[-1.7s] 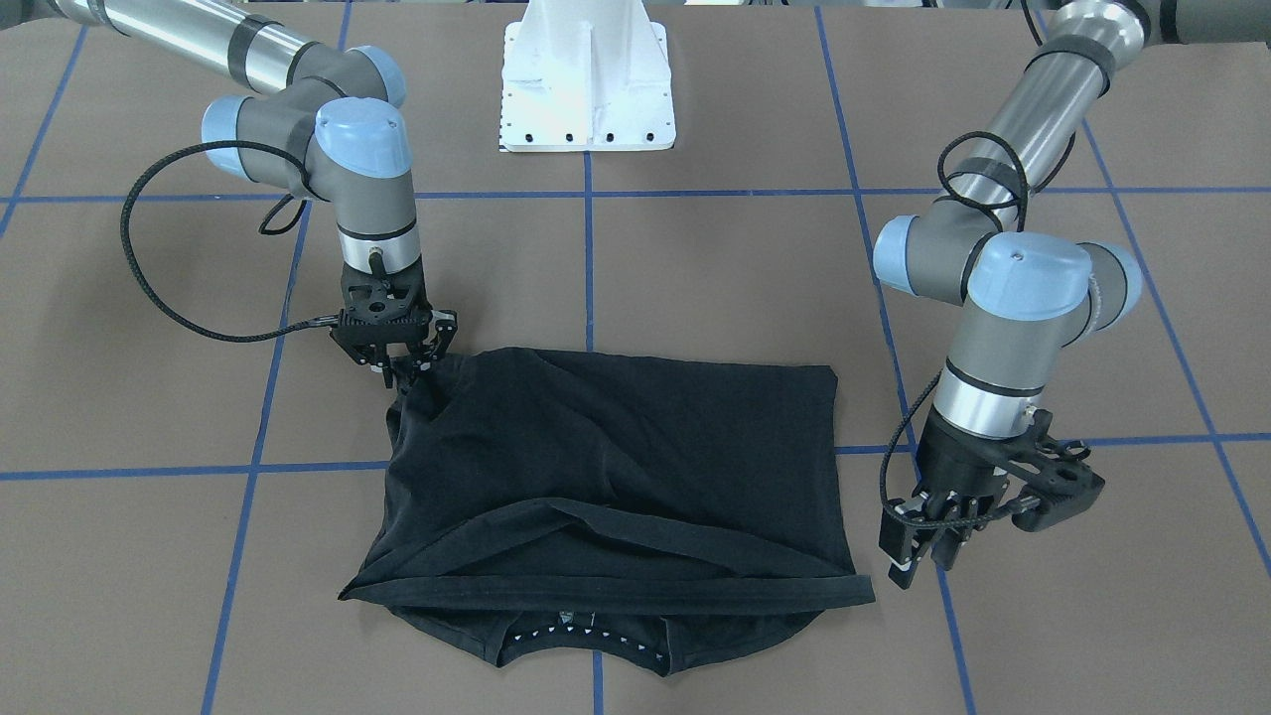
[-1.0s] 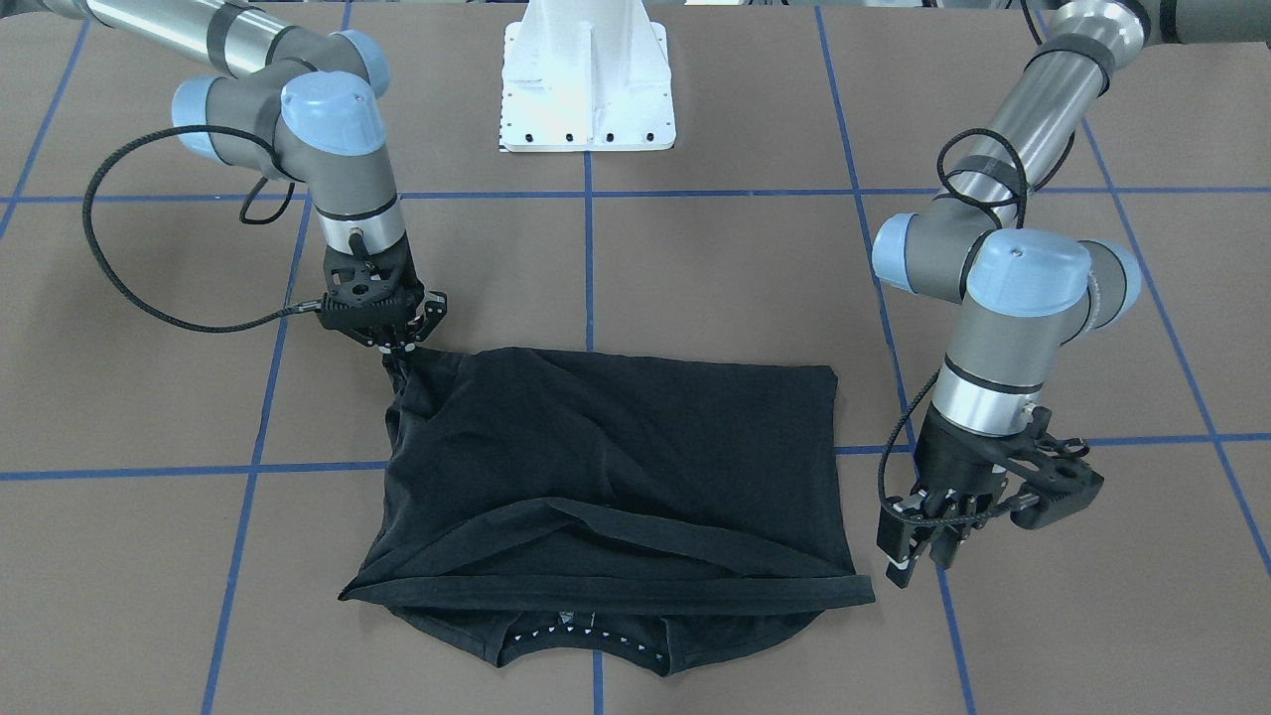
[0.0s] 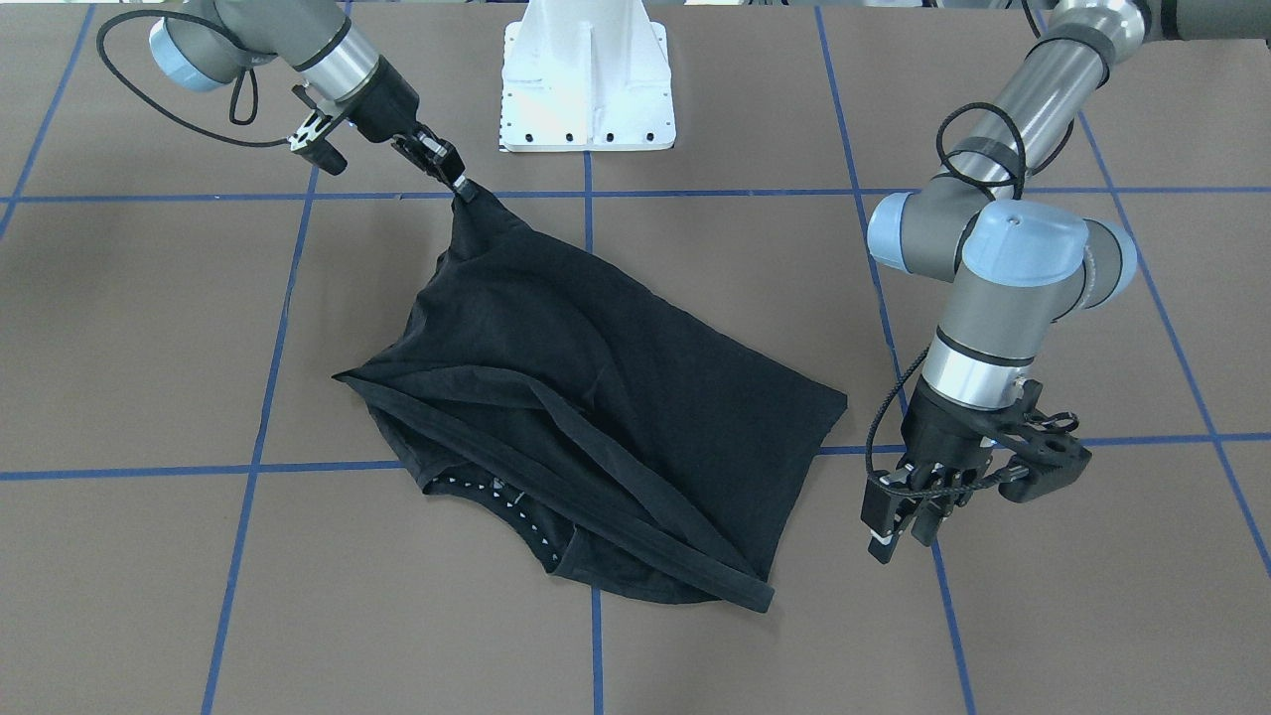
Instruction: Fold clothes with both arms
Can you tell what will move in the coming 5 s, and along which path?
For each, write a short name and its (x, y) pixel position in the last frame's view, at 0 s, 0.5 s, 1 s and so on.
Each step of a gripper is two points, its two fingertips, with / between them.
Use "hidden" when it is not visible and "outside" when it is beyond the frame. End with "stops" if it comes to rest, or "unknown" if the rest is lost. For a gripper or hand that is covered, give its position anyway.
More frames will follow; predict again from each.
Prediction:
black t-shirt: (594, 411) (570, 338) (560, 311) (560, 312) (560, 312) (560, 312) (568, 317) (582, 327) (627, 393) (672, 458) (693, 489)
robot's left gripper: (919, 544)/(879, 560) (860, 461)/(821, 471) (785, 327)/(744, 337) (763, 276)/(725, 286) (768, 299)/(731, 310) (781, 318)/(746, 331) (783, 339)/(751, 350) (795, 376)/(794, 376) (843, 526)/(842, 526) (846, 670)/(836, 673) (930, 583)/(859, 591)
robot's right gripper: (473, 199)/(472, 199) (488, 110)/(487, 109) (500, 97)/(477, 82) (477, 175)/(441, 151) (486, 251)/(439, 223) (489, 272)/(440, 243) (482, 279)/(432, 249) (472, 288)/(421, 258) (468, 290)/(418, 259) (482, 289)/(430, 261) (552, 283)/(492, 265)

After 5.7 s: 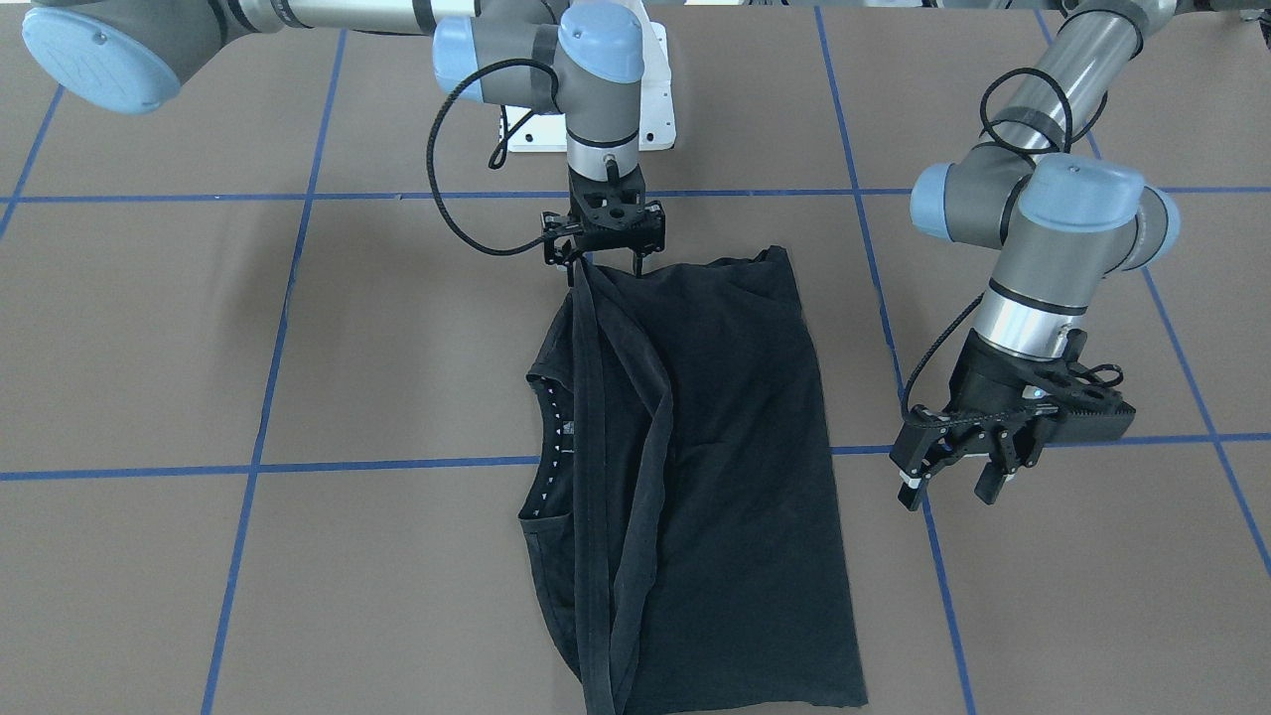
black t-shirt: (693, 489) (693, 489) (693, 489) (692, 488) (689, 484) (678, 471) (646, 435) (633, 421) stops
robot's right gripper: (631, 276)/(571, 283) (628, 289)/(591, 299) (617, 279)/(585, 288) (601, 280)/(589, 284) (586, 283)/(585, 283) (513, 254)/(513, 254) (494, 206)/(492, 206) (516, 208)/(467, 204) (537, 248)/(497, 233) (538, 259)/(501, 244) (534, 268)/(499, 253)

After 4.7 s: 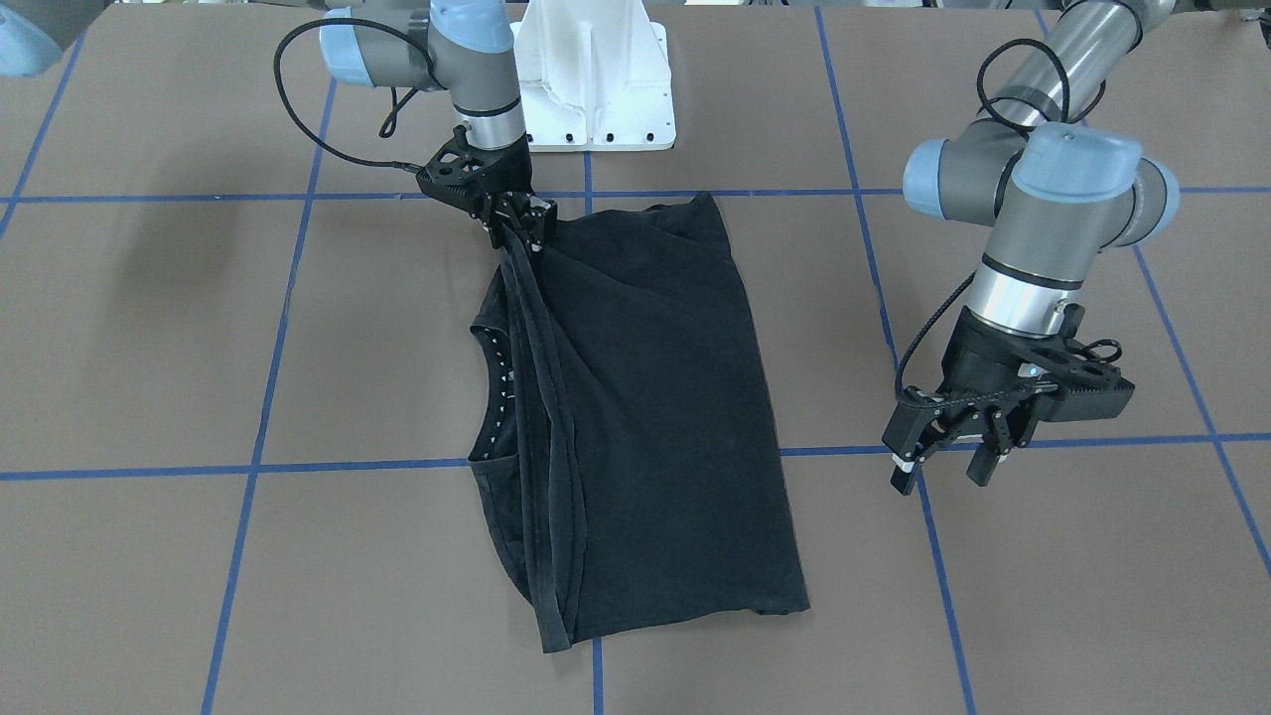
black t-shirt: (633, 421) (633, 421) (633, 421) (633, 421) (632, 419) (628, 413) (618, 398) (608, 383) (598, 368) stops
robot's left gripper: (973, 485)/(902, 493) (976, 482)/(905, 490) (978, 480)/(907, 487) (978, 478)/(908, 485) (978, 473)/(907, 480) (966, 464)/(899, 473) (851, 331)/(803, 334) (728, 214)/(692, 220) (694, 171)/(664, 180) (682, 166)/(657, 174) (672, 167)/(661, 171)
robot's right gripper: (535, 263)/(501, 249) (535, 270)/(500, 255) (543, 275)/(508, 260) (540, 273)/(515, 263) (528, 267)/(525, 265) (524, 245)/(521, 244) (516, 230)/(513, 229) (496, 214)/(493, 213) (499, 207)/(496, 206) stops

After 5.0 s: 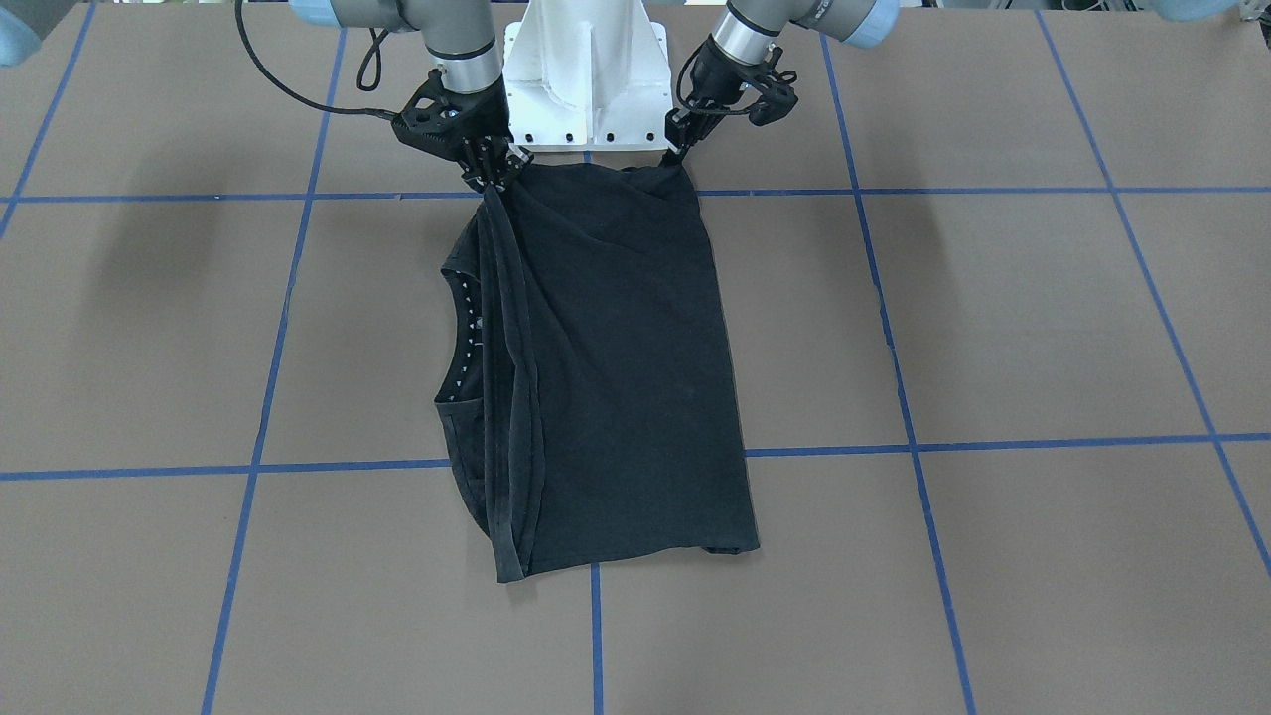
black t-shirt: (598, 367) (595, 352) (591, 337) (591, 346) (593, 378) (596, 411) (591, 424) (587, 438) stops
robot's left gripper: (672, 167)/(661, 171) (674, 157)/(674, 157) (678, 129)/(677, 129) (663, 108)/(663, 108) (693, 214)/(692, 214) (731, 375)/(730, 376) (819, 509)/(796, 521) (830, 501)/(787, 522) (841, 494)/(795, 511) (871, 497)/(824, 514) (879, 491)/(833, 509)
robot's right gripper: (499, 204)/(496, 203) (495, 204)/(492, 203) (478, 184)/(475, 183) (468, 185)/(465, 184) (481, 284)/(478, 282) (497, 408)/(494, 405) (526, 574)/(494, 557) (576, 591)/(501, 556) (572, 422)/(519, 407) (524, 426)/(523, 426) (532, 533)/(532, 533)

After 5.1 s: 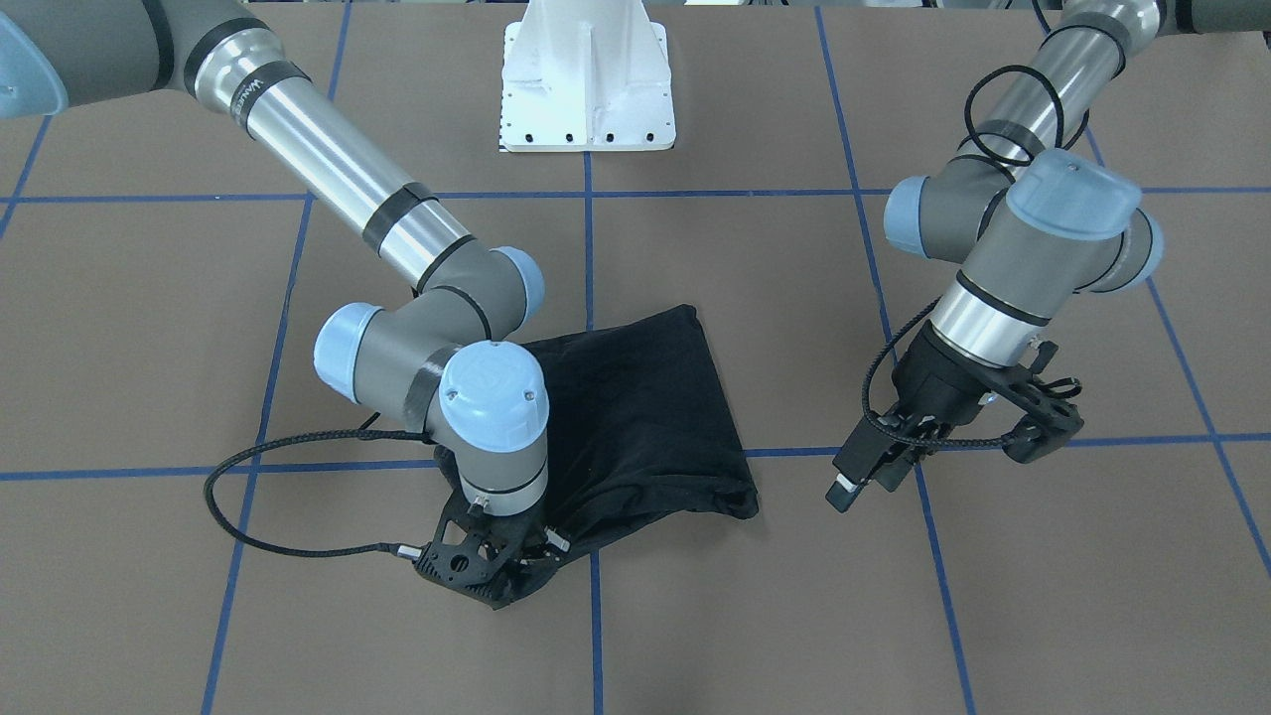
robot's left gripper: (881, 490)/(835, 508) (898, 483)/(851, 497) (988, 425)/(923, 416) (1111, 374)/(1035, 351) (1256, 322)/(1172, 296) outside/(1222, 276) outside/(1217, 260) outside/(1242, 261) outside outside/(1261, 251) outside/(1262, 246)
robot's right gripper: (517, 563)/(517, 563) (480, 610)/(480, 610) (341, 583)/(341, 583) (140, 389)/(140, 389) outside outside outside outside outside outside outside

